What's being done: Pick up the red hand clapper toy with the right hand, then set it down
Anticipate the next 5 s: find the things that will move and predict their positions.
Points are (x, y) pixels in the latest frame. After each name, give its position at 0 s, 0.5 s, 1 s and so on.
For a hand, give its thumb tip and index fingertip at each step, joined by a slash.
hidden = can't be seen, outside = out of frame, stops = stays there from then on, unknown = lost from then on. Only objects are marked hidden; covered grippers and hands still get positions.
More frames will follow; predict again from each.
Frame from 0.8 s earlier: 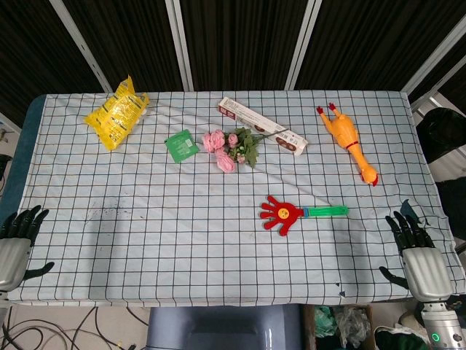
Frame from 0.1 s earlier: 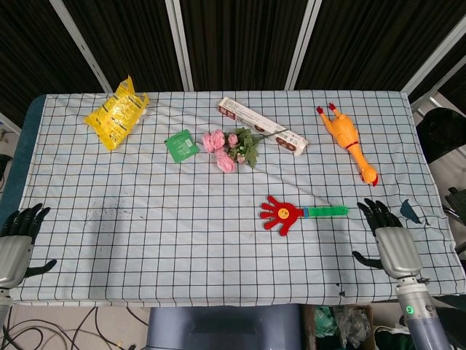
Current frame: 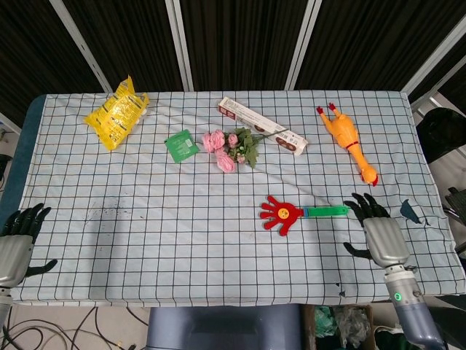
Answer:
red hand clapper toy: (296, 214) (296, 214) (296, 214) (296, 214) (294, 214) (292, 212) (290, 211) (280, 201) (271, 190) (283, 200) (294, 192)
right robot hand: (344, 244)/(344, 202) (321, 230)/(320, 200) (302, 220)/(301, 200) (298, 219)/(297, 204) (295, 218)/(296, 208) (293, 216)/(294, 206) (289, 214)/(291, 204) (280, 205)/(283, 197) (272, 196)/(276, 188) (282, 204)/(286, 196) (294, 198)/(298, 189)

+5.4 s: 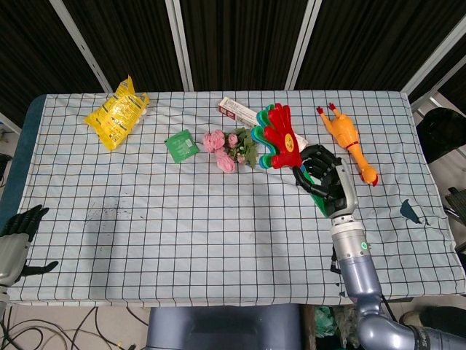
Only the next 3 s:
red hand clapper toy: (294, 156) (294, 189) (294, 182) (290, 174) (291, 196) (292, 214) (292, 217)
right robot hand: (294, 168)/(301, 159) (295, 196)/(300, 188) (294, 191)/(299, 182) (290, 184)/(296, 176) (291, 201)/(296, 193) (292, 218)/(295, 209) (301, 229)/(303, 198)

